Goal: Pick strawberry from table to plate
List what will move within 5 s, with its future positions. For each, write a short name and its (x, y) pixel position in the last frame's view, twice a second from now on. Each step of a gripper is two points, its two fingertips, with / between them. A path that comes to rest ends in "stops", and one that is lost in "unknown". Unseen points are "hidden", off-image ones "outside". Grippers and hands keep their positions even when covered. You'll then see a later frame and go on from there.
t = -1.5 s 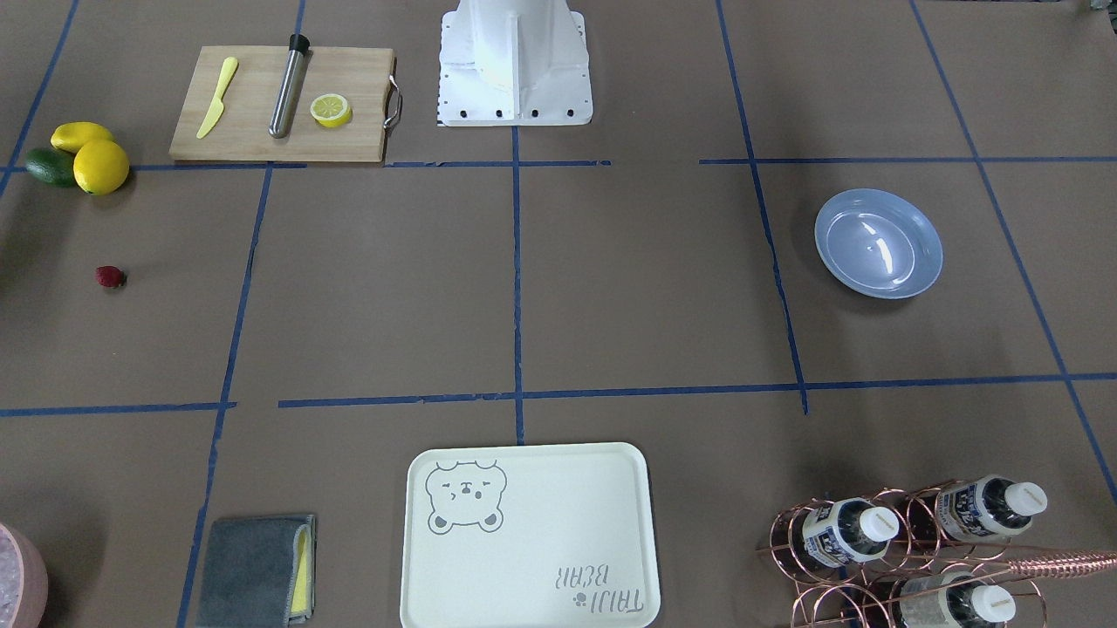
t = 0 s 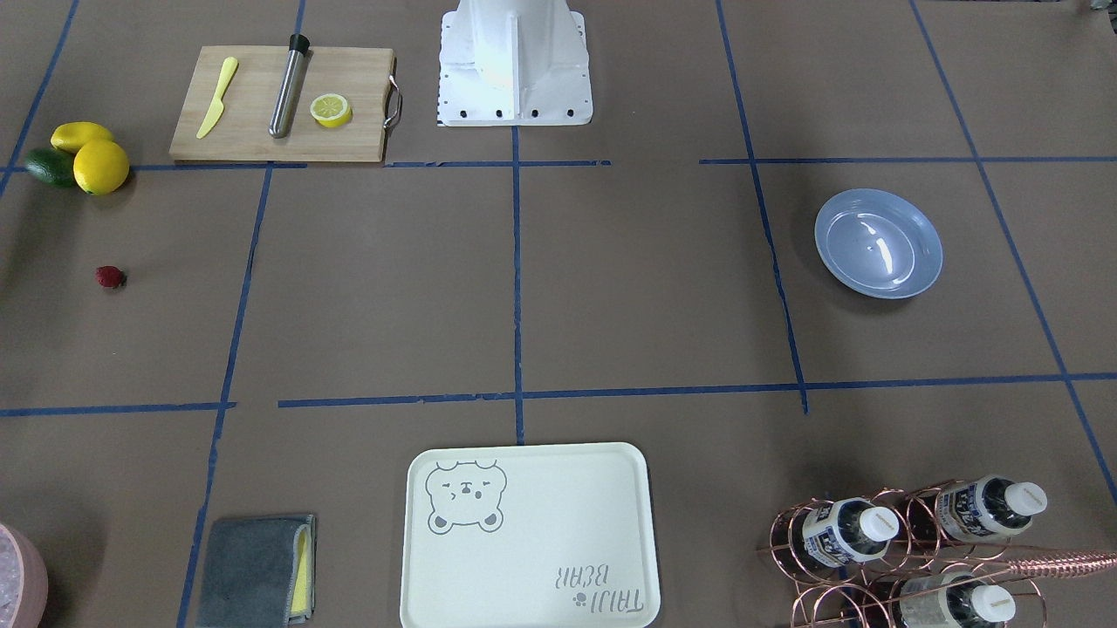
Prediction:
blue plate: (878, 242) (878, 242) (878, 242) (878, 242) (878, 242) (860, 242) (736, 241) (645, 245) (577, 252) (509, 260) (515, 264)
robot's left gripper: outside outside/(1074, 240) (1050, 288)/(992, 261) (984, 279)/(952, 267) (955, 273)/(926, 260) (923, 263)/(921, 262) (821, 253)/(819, 252) (627, 273)/(624, 272) (557, 269)/(555, 268) (569, 277)/(567, 276) (582, 281)/(574, 278)

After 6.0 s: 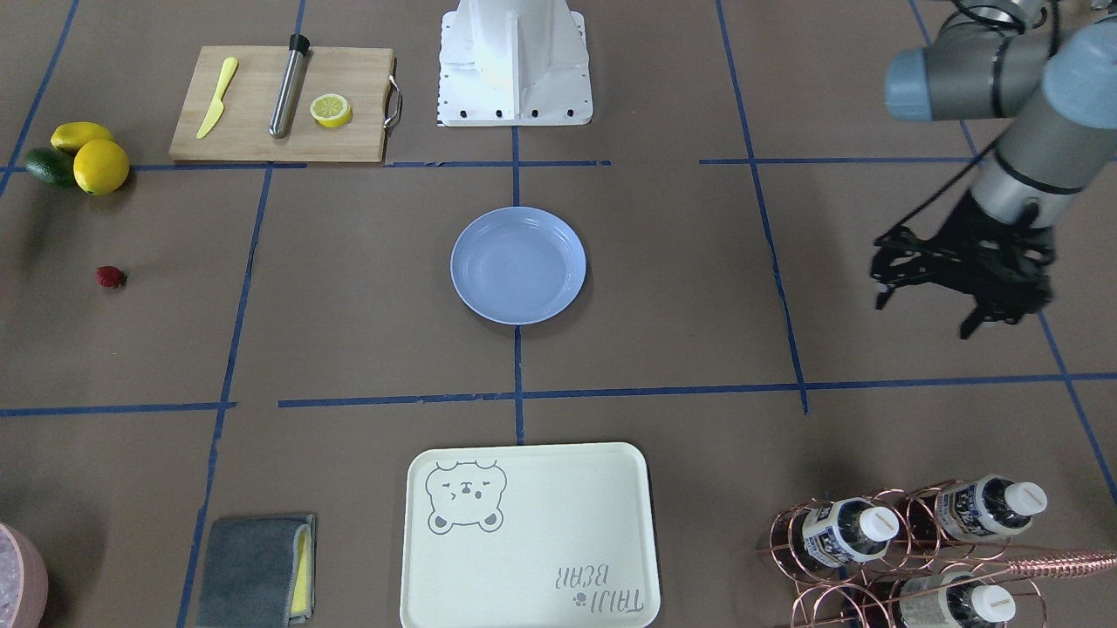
red strawberry: (110, 277) (110, 277) (110, 277) (110, 277) (111, 277) (113, 277) (128, 273) (274, 262) (426, 254) (499, 262) (506, 265)
robot's left gripper: (956, 333)/(879, 306) outside outside stops
robot's right gripper: outside (10, 247)/outside (53, 243)/outside (110, 254)/(45, 266) (131, 267)/(76, 278) (127, 279)/(98, 285) (138, 275)/(120, 279) (257, 267)/(239, 271) (435, 260)/(417, 261) (516, 271)/(499, 270) (523, 272)/(507, 271)

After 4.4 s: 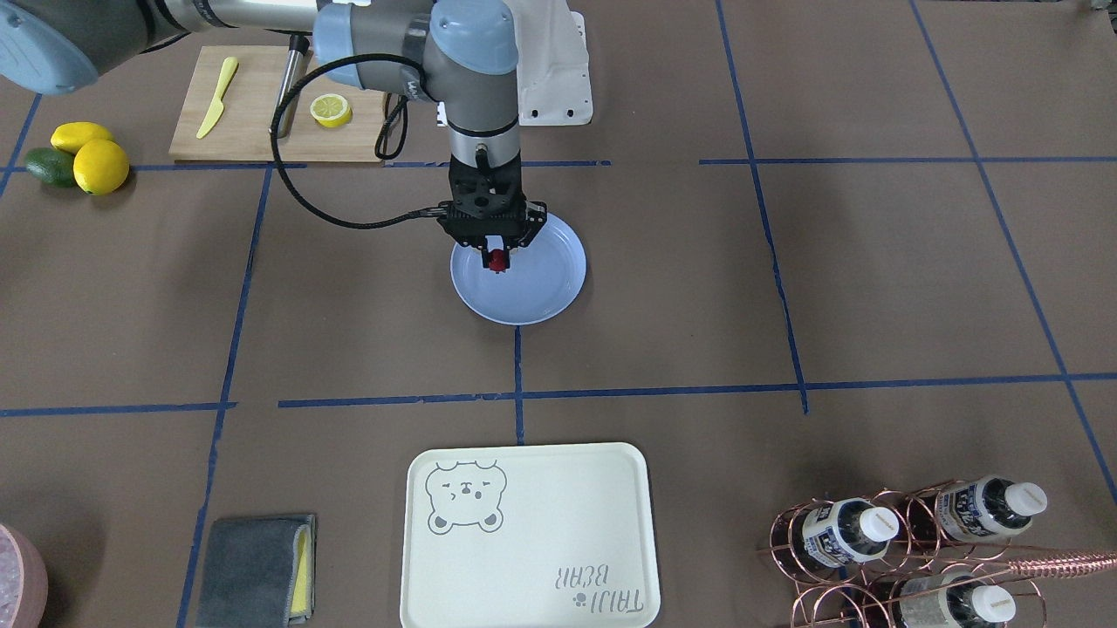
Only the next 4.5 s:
robot's right gripper: (505, 267)/(488, 267) (522, 273)/(506, 272) (523, 273)/(507, 272) (529, 271)/(503, 269) (550, 268)/(487, 267) (434, 293)/(359, 302) (184, 315)/(95, 337) outside outside outside

